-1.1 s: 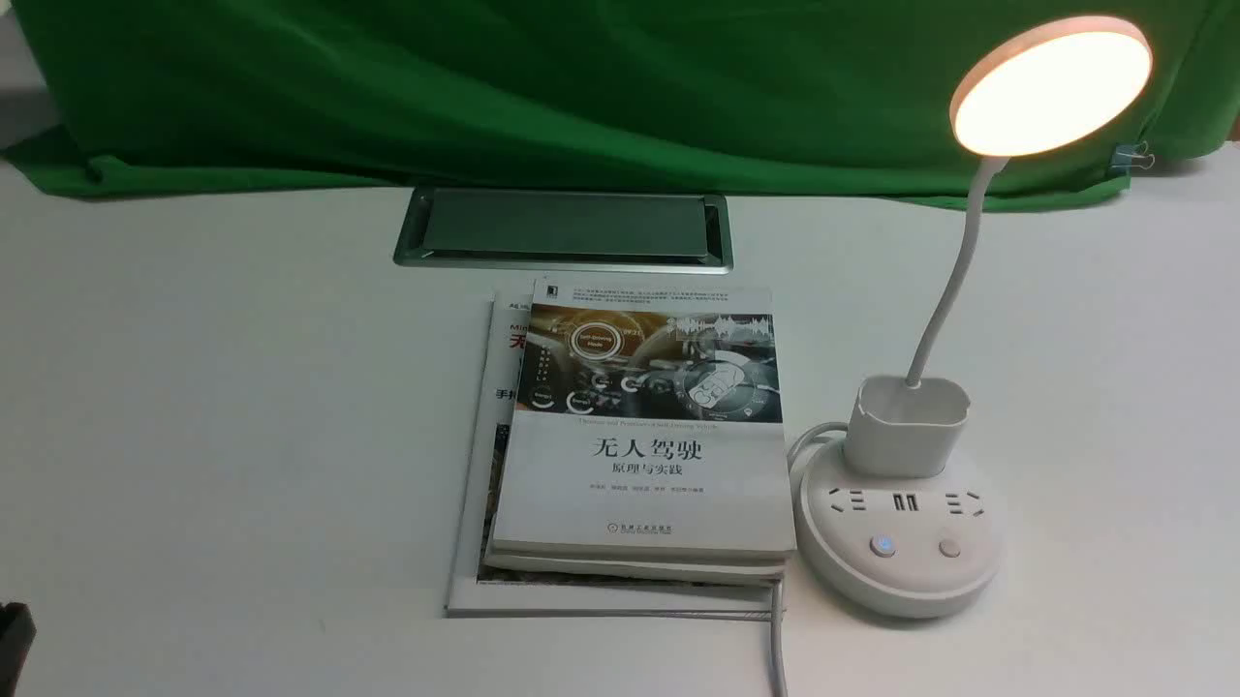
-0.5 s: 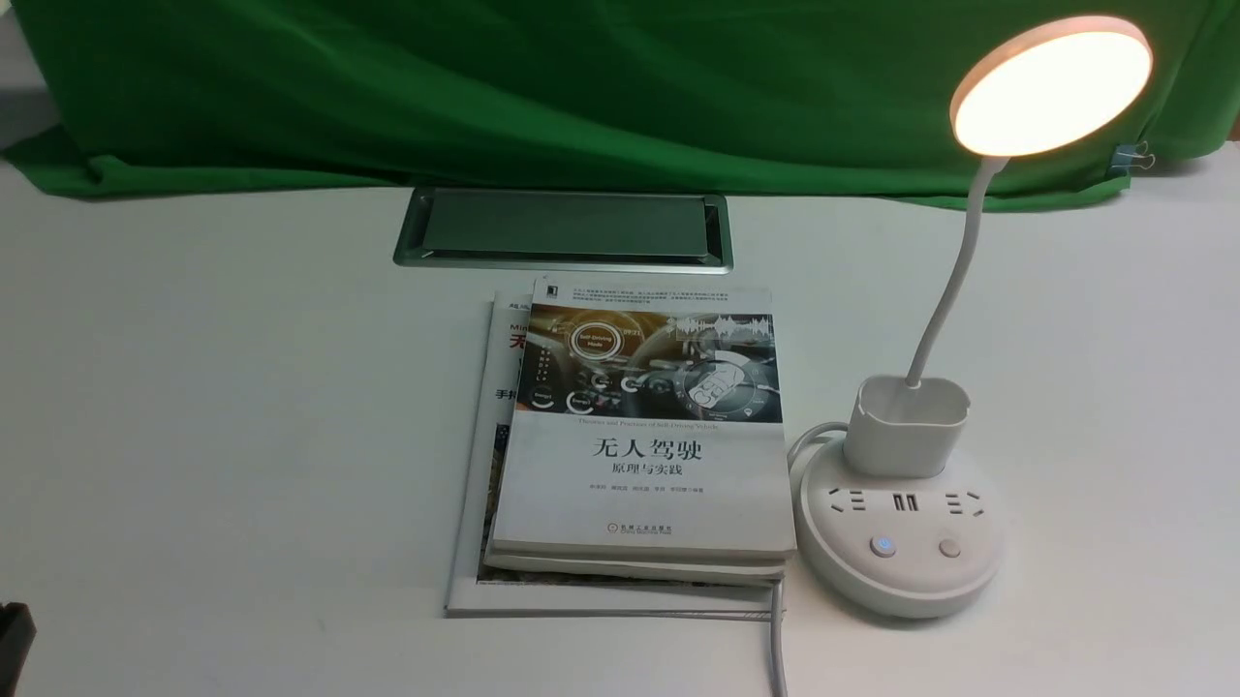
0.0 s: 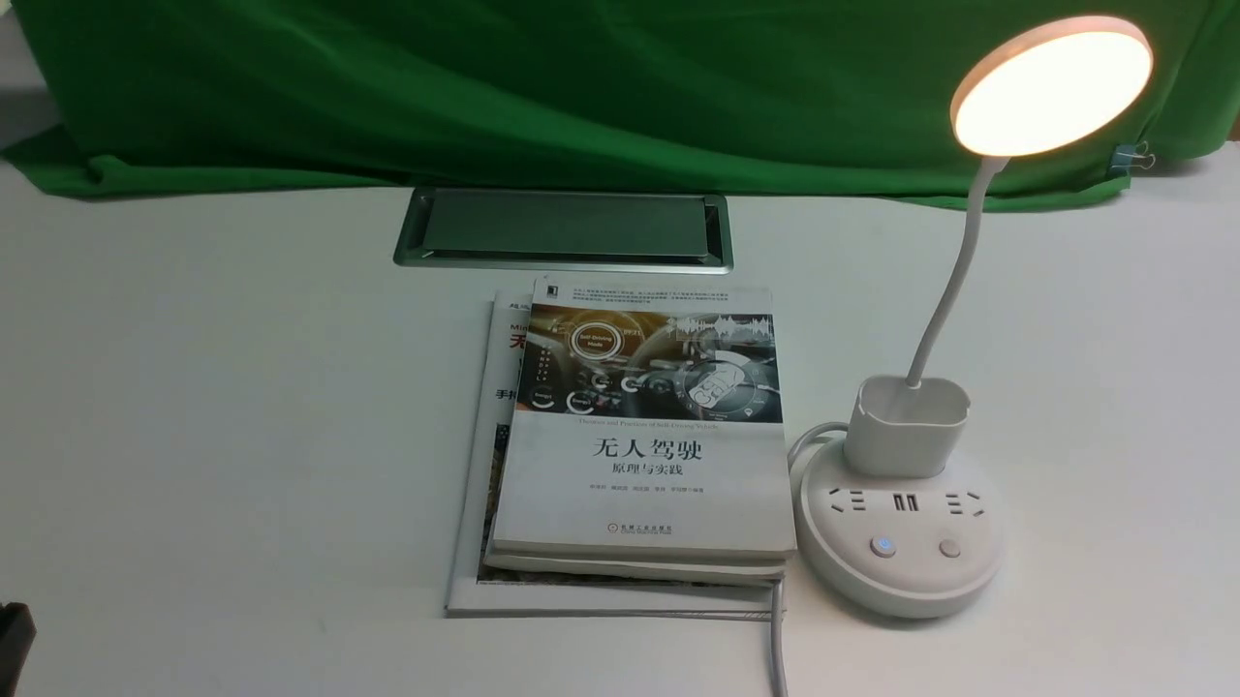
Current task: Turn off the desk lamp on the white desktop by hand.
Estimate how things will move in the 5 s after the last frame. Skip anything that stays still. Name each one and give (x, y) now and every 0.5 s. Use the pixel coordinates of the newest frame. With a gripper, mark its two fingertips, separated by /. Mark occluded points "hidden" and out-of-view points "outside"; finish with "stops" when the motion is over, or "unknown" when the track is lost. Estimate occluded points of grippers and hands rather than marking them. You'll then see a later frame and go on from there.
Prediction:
robot's right gripper: outside outside (1088, 496)/(1095, 495) (966, 544)/(971, 543) (940, 547)/(944, 546) (944, 505)/(949, 504) (938, 546)/(943, 545) (948, 507)/(953, 506) (942, 537)/(947, 535) (1090, 578)/(1096, 576) (1234, 479)/outside

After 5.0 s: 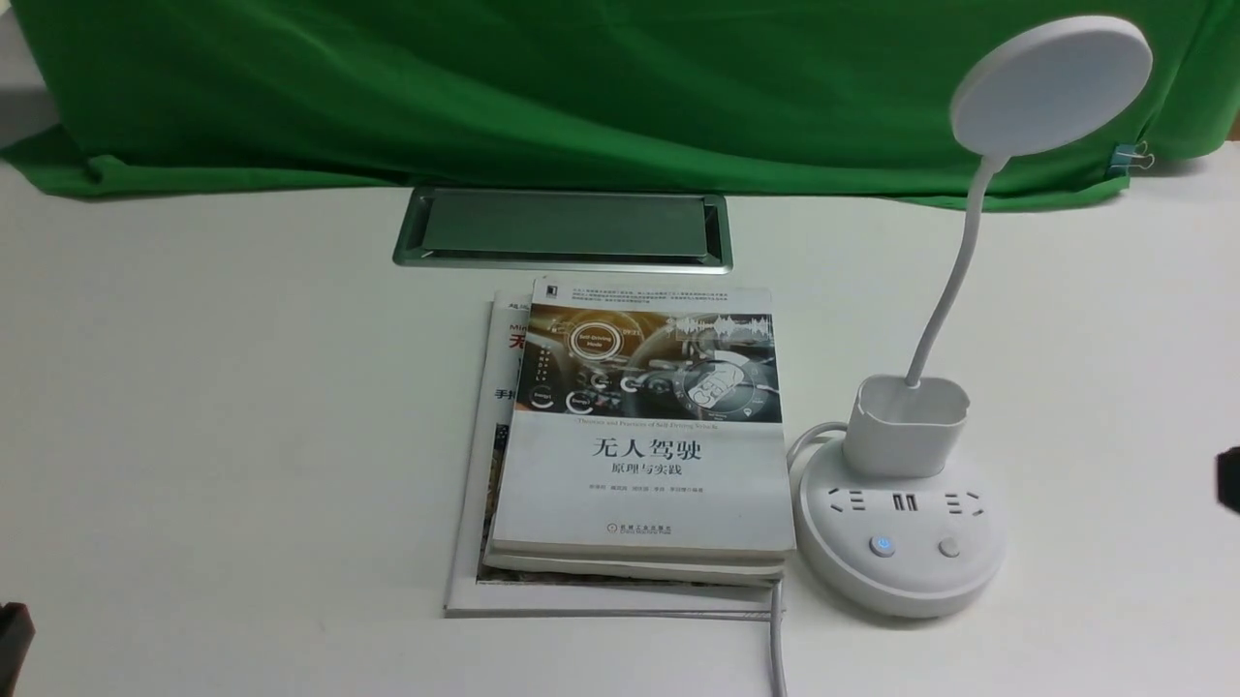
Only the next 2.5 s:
robot's right gripper: (1234, 479)/outside outside outside stops

